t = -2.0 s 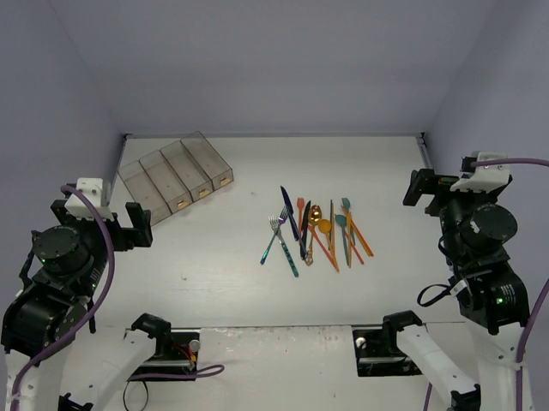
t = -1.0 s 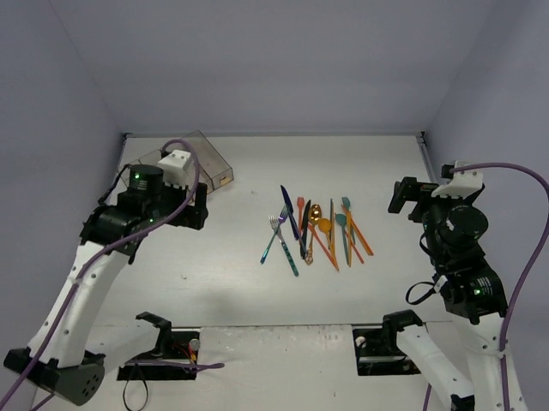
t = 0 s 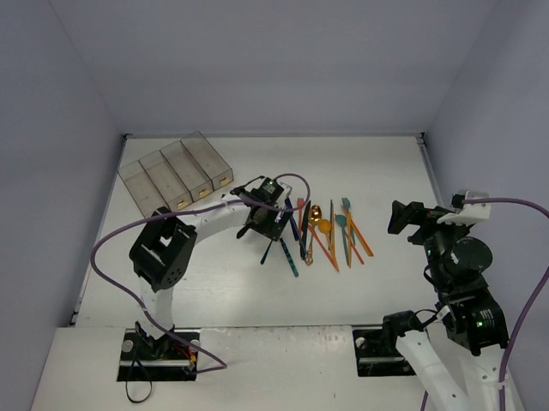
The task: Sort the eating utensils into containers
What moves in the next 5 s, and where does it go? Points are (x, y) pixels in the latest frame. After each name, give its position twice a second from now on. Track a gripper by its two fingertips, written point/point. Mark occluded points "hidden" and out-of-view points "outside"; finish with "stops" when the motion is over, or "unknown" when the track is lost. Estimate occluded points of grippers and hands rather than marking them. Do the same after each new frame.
iridescent purple fork: (274, 234) (276, 234) (270, 230) (264, 226) (220, 210) (144, 186) (144, 187) (148, 193) stops
robot's left gripper: (252, 225)/(275, 238) (265, 230)/(279, 238) (275, 235)/(280, 237) (270, 236)/(273, 238) (220, 185)/(224, 186) (139, 181)/(142, 179) (141, 186)/(144, 185) (135, 192)/(155, 182) (218, 201)/(243, 195) (257, 238)/(280, 233) (274, 242)/(286, 238)
robot's right gripper: (395, 200)/(435, 205) (397, 208)/(438, 213) (401, 211)/(442, 217) (403, 213)/(445, 218) (405, 212)/(448, 216) (402, 209)/(446, 213) (404, 209)/(447, 213) (405, 210)/(448, 215) (406, 210)/(450, 216) (406, 214)/(449, 219) (406, 216)/(449, 220)

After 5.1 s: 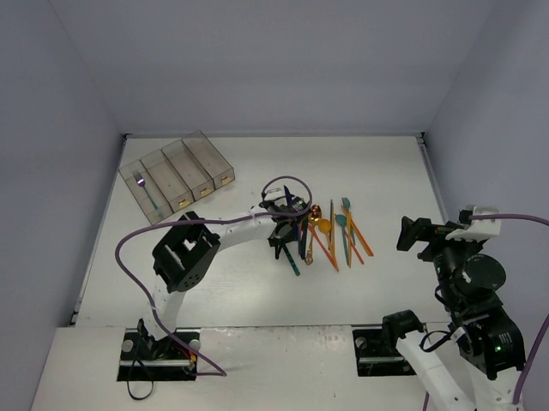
silver fork with green handle: (284, 245) (265, 252) (199, 212) (148, 182) (148, 186) stops
robot's left gripper: (276, 242)/(283, 240) (259, 244)/(263, 243) (174, 188)/(179, 185) (135, 178)/(140, 176) (139, 181)/(144, 179) (139, 189)/(151, 184) (145, 166)/(167, 157) (199, 214)/(222, 213) (192, 228)/(215, 226) (192, 231)/(216, 228) (195, 233)/(218, 231)
robot's right gripper: (404, 216)/(447, 220) (393, 221)/(436, 218) (372, 217)/(412, 211) (355, 214)/(393, 207) (353, 214)/(391, 209) (343, 216)/(379, 213) (347, 216)/(365, 217) (321, 209)/(325, 208) (300, 203)/(304, 203) (295, 208)/(300, 208) (298, 208)/(303, 208)

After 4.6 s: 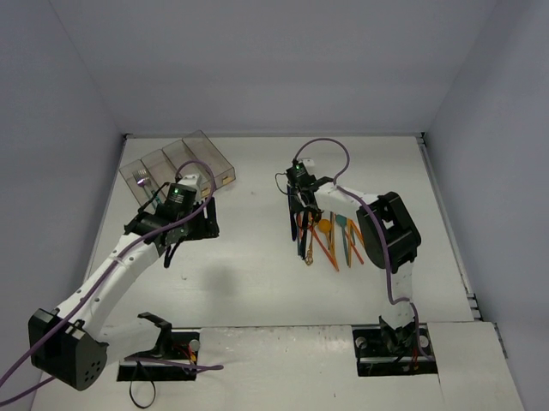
orange plastic fork: (298, 219) (300, 217) (301, 214) (300, 208) (289, 193) (276, 177) (274, 183) (272, 185) (226, 184) (193, 186) (164, 190)
robot's left gripper: (193, 231)/(216, 229) (195, 233)/(218, 231) (196, 234)/(219, 231) (197, 234)/(220, 232) (214, 223)/(235, 222) (255, 200)/(273, 200) (270, 195)/(283, 195) (278, 196)/(281, 196) (242, 199)/(245, 198) (156, 185)/(159, 183) (146, 200)/(153, 196)
robot's right gripper: (296, 208)/(301, 208) (298, 207)/(303, 207) (300, 200)/(306, 200) (300, 196)/(302, 196) (296, 188)/(299, 188) (274, 165)/(276, 165) (272, 169)/(274, 169) (270, 172)/(276, 173) (291, 168)/(313, 171) (332, 177)/(355, 180) (341, 181)/(366, 184)

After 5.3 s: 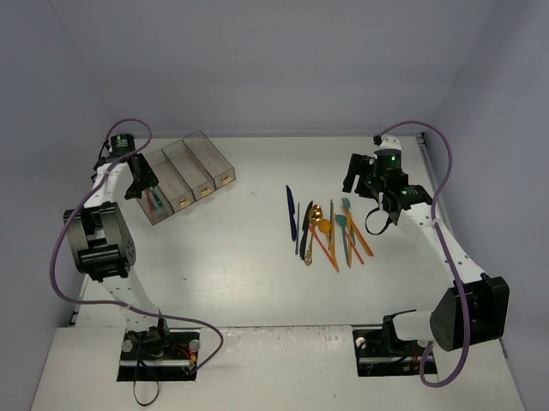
teal plastic fork: (349, 220) (349, 220) (349, 220) (351, 220) (356, 218) (346, 200) (315, 190) (282, 184) (281, 191) (270, 192) (243, 194)
red-orange chopstick: (356, 231) (356, 231) (356, 231) (357, 231) (364, 230) (377, 227) (377, 227) (377, 227) hidden hidden (377, 227)
yellow-orange chopstick: (359, 232) (359, 232) (359, 232) (360, 232) (367, 229) (393, 217) (395, 216) hidden hidden hidden hidden
robot's left gripper: (138, 196)/(154, 187) (176, 196)/(196, 191) (184, 219)/(204, 215) (185, 220)/(206, 216) (187, 223)/(207, 219) (192, 224)/(211, 220) (228, 205)/(246, 202) (270, 196)/(288, 195) (280, 192)/(296, 192) (283, 194)/(287, 194) (239, 197)/(243, 196)
robot's right gripper: (346, 182)/(370, 186) (349, 199)/(361, 201) (345, 199)/(357, 201) (343, 200)/(354, 201) (346, 201)/(347, 201) (336, 182)/(338, 182) (291, 161)/(293, 162) (274, 154)/(276, 155) (275, 157)/(277, 158) (272, 154)/(280, 158) (310, 155)/(328, 166)

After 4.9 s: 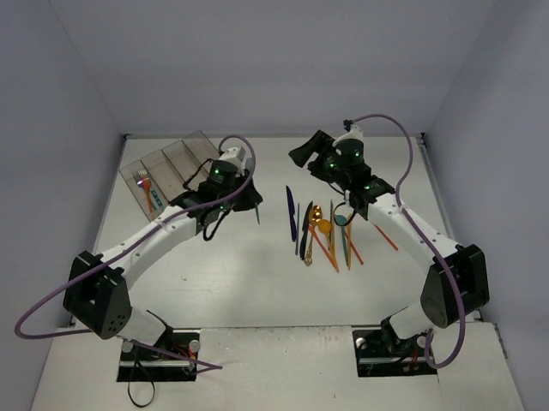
teal plastic fork: (254, 195) (169, 183) (147, 193) (146, 196) hidden hidden (146, 196) stops
red-orange chopstick: (377, 227) (377, 227) (377, 227) (377, 227) (377, 227) (379, 227) (379, 228) (366, 226) (347, 212) (321, 190) (298, 174)
yellow-orange chopstick: hidden (395, 216) (395, 216) (395, 216) hidden hidden (395, 216) (406, 213) (409, 214) (410, 217) (411, 220)
robot's left gripper: (256, 198)/(260, 197) (172, 190)/(176, 188) (147, 195)/(151, 193) (137, 192)/(154, 183) (189, 189)/(211, 187) (189, 212)/(212, 211) (187, 216)/(209, 216) (189, 216)/(212, 216) (219, 210)/(239, 210) (275, 199)/(294, 201) (286, 199)/(305, 200)
robot's right gripper: (292, 152)/(310, 162) (345, 169)/(367, 179) (351, 178)/(375, 186) (353, 182)/(378, 190) (356, 203)/(378, 211) (369, 223)/(389, 232) (373, 221)/(388, 227) (364, 222)/(366, 222) (352, 196)/(354, 196) (309, 169)/(311, 170) (298, 169)/(300, 170)

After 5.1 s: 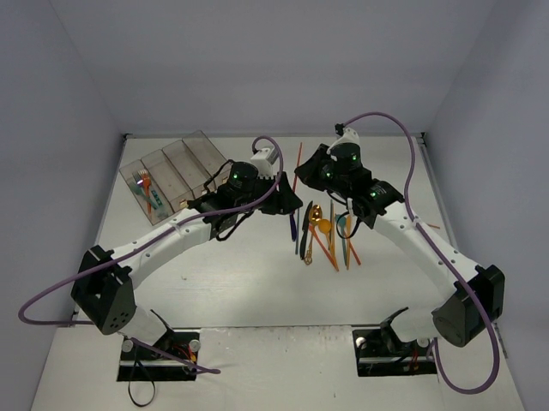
red-orange chopstick: (296, 176) (283, 173) (237, 171) (203, 177) (169, 183) (165, 184) hidden hidden hidden (165, 184) (165, 184)
yellow-orange chopstick: (411, 220) (411, 220) hidden hidden (411, 220) (411, 220) (411, 220) (411, 219) (402, 215) (365, 200) (331, 172)
robot's left gripper: (290, 201)/(301, 202) (290, 201)/(294, 201) (208, 185)/(212, 184) (176, 183)/(180, 181) (166, 190)/(177, 184) (181, 171)/(196, 165) (195, 204)/(212, 202) (194, 204)/(211, 202) (194, 204)/(210, 202) (225, 208)/(240, 207) (270, 205)/(289, 204)
robot's right gripper: (296, 170)/(298, 171) (288, 167)/(307, 174) (347, 170)/(371, 185) (367, 185)/(392, 201) (381, 192)/(405, 209) (399, 208)/(419, 229) (405, 205)/(421, 225) (408, 212)/(416, 222) (402, 215)/(403, 216) (366, 200)/(368, 201) (316, 168)/(318, 168)

